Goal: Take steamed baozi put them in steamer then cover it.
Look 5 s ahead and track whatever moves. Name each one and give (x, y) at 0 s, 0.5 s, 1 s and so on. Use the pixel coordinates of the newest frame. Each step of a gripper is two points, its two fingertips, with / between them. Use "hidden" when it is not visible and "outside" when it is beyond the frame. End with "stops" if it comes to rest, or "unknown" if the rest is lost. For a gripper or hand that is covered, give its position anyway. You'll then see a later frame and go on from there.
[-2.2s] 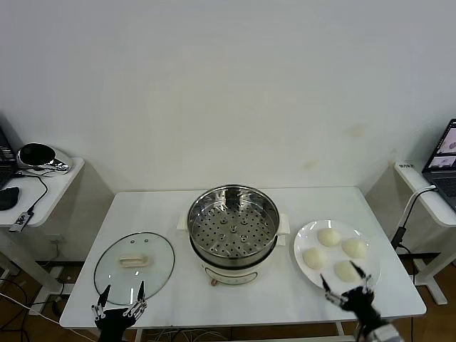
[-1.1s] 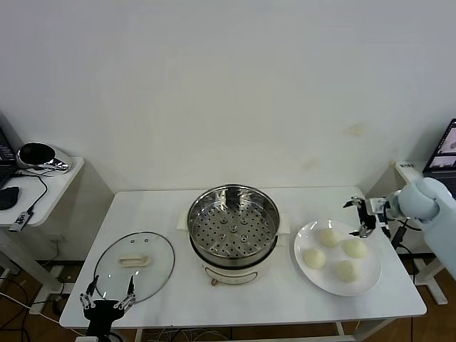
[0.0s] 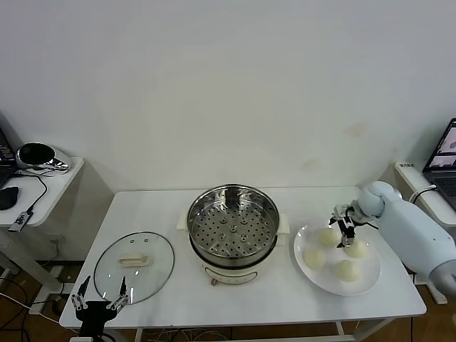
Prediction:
white baozi: (328, 237) (328, 234) (328, 232) (308, 200) (262, 185) (234, 197) (232, 203) (231, 208) stops
robot's left gripper: (91, 275)/(126, 275) (92, 275)/(126, 276) (92, 274)/(127, 275) (94, 270)/(128, 272) (88, 265)/(124, 266) (87, 264)/(122, 265) (90, 263)/(125, 263) stops
robot's right gripper: (330, 224)/(336, 244) (329, 228)/(334, 243) (329, 216)/(333, 229) (294, 176)/(301, 191) (237, 182)/(249, 194) (228, 197)/(243, 204) (222, 198)/(245, 206) (251, 178)/(271, 198) (317, 205)/(330, 232) (328, 233)/(338, 259) (317, 243)/(326, 268)

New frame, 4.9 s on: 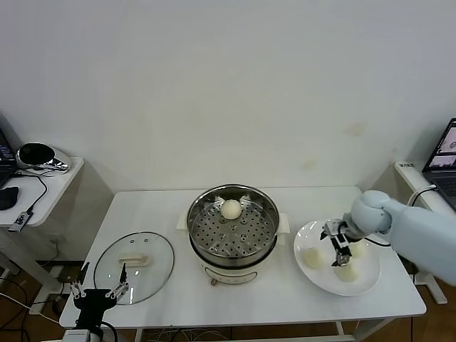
white baozi: (314, 258) (314, 258) (316, 250) (309, 209) (266, 203) (229, 215) (207, 226) stops
robot's right gripper: (320, 242)/(329, 267) (313, 248)/(319, 268) (318, 236)/(323, 253) (295, 189)/(299, 208) (236, 193)/(240, 212) (213, 209)/(215, 227) (210, 214)/(212, 235) (250, 192)/(255, 218) (323, 215)/(330, 242) (348, 246)/(359, 273) (354, 258)/(363, 284)

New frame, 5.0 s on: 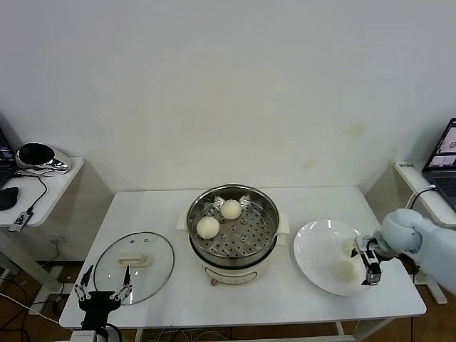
white baozi: (347, 271) (346, 270) (348, 261) (310, 214) (272, 209) (247, 231) (232, 245) stops
robot's left gripper: (94, 264)/(129, 264) (94, 264)/(129, 265) (94, 262)/(130, 263) (95, 260)/(130, 260) (89, 257)/(125, 256) (87, 257)/(124, 256) (86, 257)/(123, 256) (87, 255)/(124, 255) (95, 254)/(130, 255) (94, 257)/(129, 258) (90, 258)/(125, 258)
robot's right gripper: (354, 258)/(363, 284) (347, 261)/(353, 282) (346, 244)/(352, 263) (302, 189)/(310, 208) (239, 201)/(255, 216) (224, 231)/(245, 238) (220, 244)/(248, 249) (245, 200)/(269, 217) (325, 196)/(338, 222) (364, 224)/(371, 250) (362, 236)/(368, 260)

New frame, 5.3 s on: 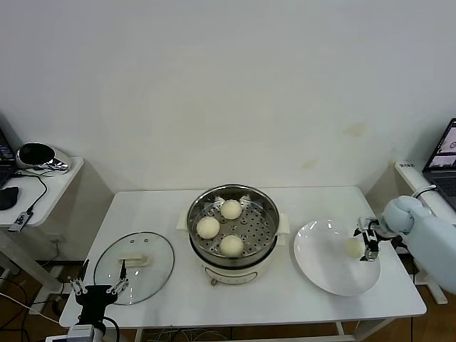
white baozi: (354, 247) (353, 241) (353, 227) (300, 193) (252, 206) (253, 211) (254, 216) (254, 221) stops
robot's left gripper: (90, 258)/(125, 259) (90, 258)/(126, 259) (92, 258)/(128, 258) (94, 256)/(129, 257) (91, 254)/(127, 254) (91, 254)/(127, 253) (91, 254)/(127, 254) (90, 255)/(126, 255) (96, 258)/(131, 258) (87, 250)/(121, 257) (111, 251)/(124, 268)
robot's right gripper: (357, 236)/(361, 259) (354, 237)/(357, 253) (350, 214)/(353, 231) (293, 184)/(295, 203) (254, 199)/(255, 219) (257, 211)/(257, 229) (257, 209)/(257, 231) (262, 184)/(259, 211) (275, 151)/(259, 177) (343, 175)/(313, 186) (427, 227)/(389, 224)

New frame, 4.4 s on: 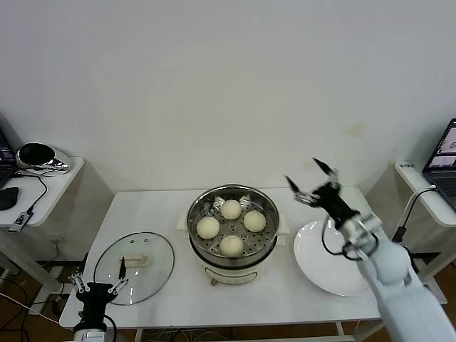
glass lid with cream handle: (134, 268) (134, 268) (134, 268) (134, 268) (134, 267) (128, 259) (102, 232) (157, 214) (205, 217) (230, 218) (234, 219)
robot's left gripper: (88, 251)/(124, 256) (105, 250)/(121, 266) (122, 243)/(128, 261) (126, 233)/(131, 250) (130, 237)/(133, 246) (124, 233)/(125, 234) (98, 203)/(99, 204) (151, 184)/(152, 186) (207, 189)/(207, 191) (230, 189)/(231, 191) (235, 189)/(236, 191)
robot's right gripper: (323, 163)/(295, 177) (414, 220)/(378, 219) outside/(416, 239) outside/(421, 247) (455, 256)/(414, 249) (449, 251)/(408, 246) (439, 249)/(399, 245) (424, 248)/(386, 245) (413, 251)/(376, 249) (408, 253)/(372, 252) (404, 253)/(368, 252)

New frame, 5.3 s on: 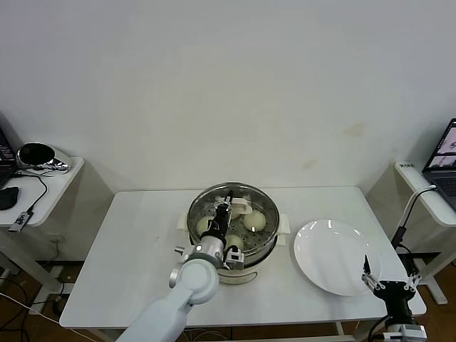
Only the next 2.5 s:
robot's left gripper: (233, 189)/(233, 191) (233, 192)/(233, 193) (233, 193)/(234, 198) (216, 192)/(226, 211) (150, 235)/(183, 247) (121, 278)/(153, 278)
robot's right gripper: (402, 255)/(367, 254) (400, 255)/(364, 254) (398, 255)/(362, 255) (395, 255)/(361, 255) (371, 256)/(338, 259) (339, 275)/(309, 280)

